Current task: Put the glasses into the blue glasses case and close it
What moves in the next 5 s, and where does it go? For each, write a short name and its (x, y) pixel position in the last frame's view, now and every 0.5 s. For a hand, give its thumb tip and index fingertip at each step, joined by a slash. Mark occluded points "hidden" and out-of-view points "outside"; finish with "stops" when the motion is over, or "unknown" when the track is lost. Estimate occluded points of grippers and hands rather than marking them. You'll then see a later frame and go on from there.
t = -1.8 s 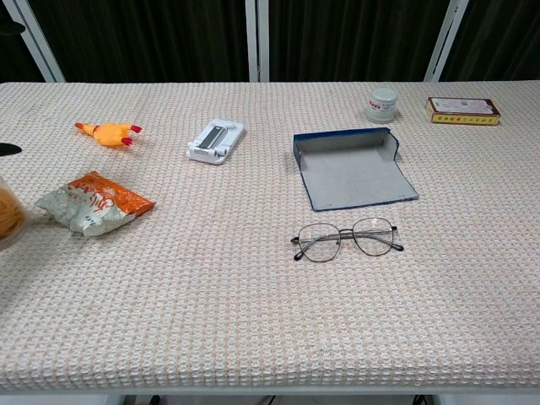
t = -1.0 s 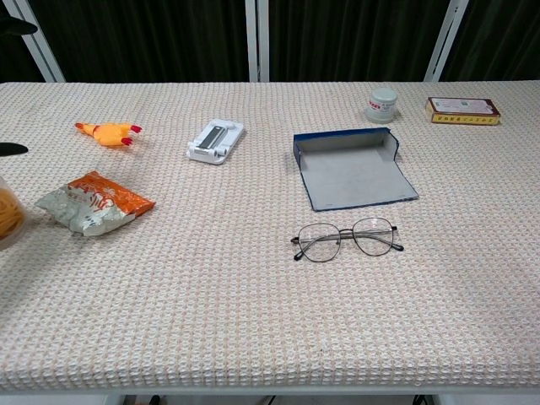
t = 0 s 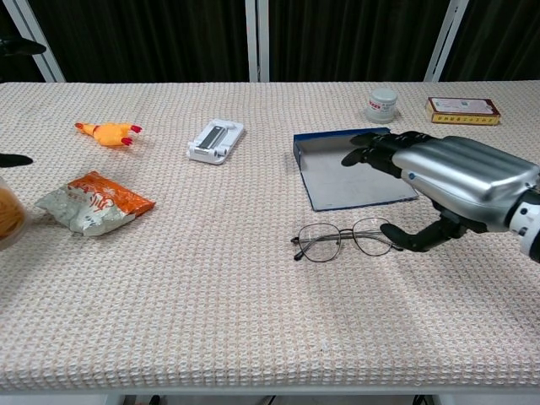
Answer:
thin-framed glasses: (347, 240) (347, 240) (347, 240) (347, 240) (347, 240) (346, 236) (347, 211) (343, 178) (338, 166) (339, 165) (344, 160)
left robot hand: (31, 160)/(45, 49) (27, 163)/(41, 52) (20, 165)/(39, 55) (17, 167)/(35, 58) (19, 170)/(38, 62) (18, 173)/(38, 66) (12, 172)/(33, 67) (9, 170)/(30, 67) (9, 173)/(29, 70) (11, 176)/(29, 74) (12, 176)/(30, 76)
right robot hand: (382, 227)/(343, 163) (357, 240)/(333, 205) (349, 243)/(336, 222) (343, 242)/(339, 232) (346, 239)/(345, 233) (345, 232)/(345, 226) (344, 206)/(345, 201) (339, 173)/(340, 168) (336, 162)/(337, 157) (339, 160)/(340, 156) (343, 155)/(345, 151)

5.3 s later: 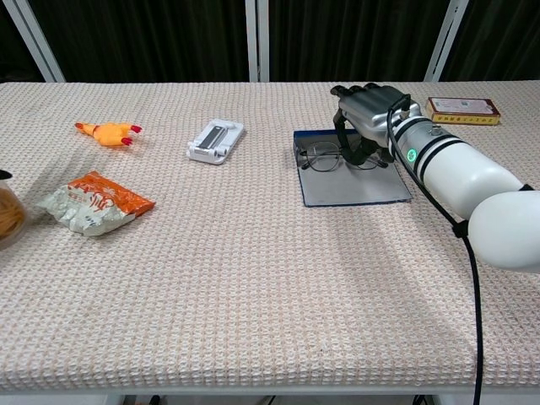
right robot hand: (344, 152)/(346, 148) (349, 156)/(351, 152) (355, 151)/(343, 131) (361, 156)/(338, 91) (351, 158)/(327, 103) (364, 144)/(338, 149) (372, 147)/(350, 158) (370, 149)/(346, 153) (362, 146)/(338, 144) (360, 149)/(336, 146) (360, 156)/(336, 157)

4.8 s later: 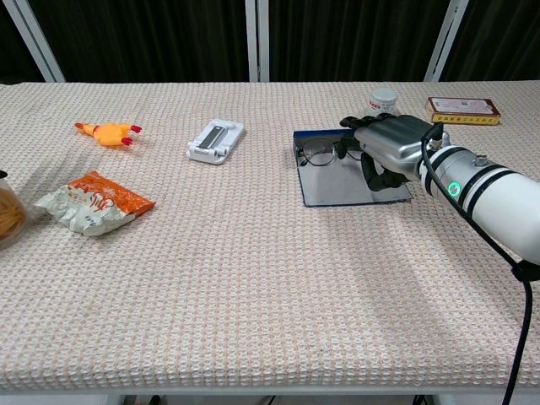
thin-framed glasses: (341, 149) (337, 149) (336, 149) (336, 149) (335, 147) (334, 144) (334, 147) (329, 164) (344, 175) (332, 175) hidden
blue glasses case: (350, 167) (347, 166) (345, 166) (345, 166) (343, 165) (339, 156) (338, 153) (332, 162) (351, 171) (335, 172) (325, 170)
right robot hand: (365, 155)/(341, 157) (351, 157)/(328, 156) (348, 154)/(324, 152) (360, 185)/(335, 155) (362, 205)/(337, 161) (357, 183)/(336, 163) (352, 166)/(340, 153) (361, 159)/(350, 137) (378, 161)/(365, 140) (358, 155)/(344, 137) (336, 153)/(316, 110)

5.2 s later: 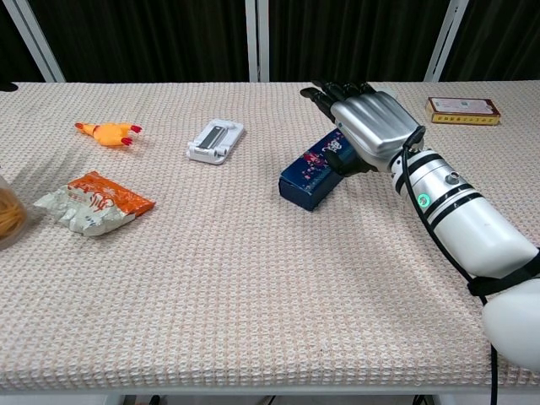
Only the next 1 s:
right robot hand: (327, 154)/(302, 92) (343, 130)/(325, 63) outside

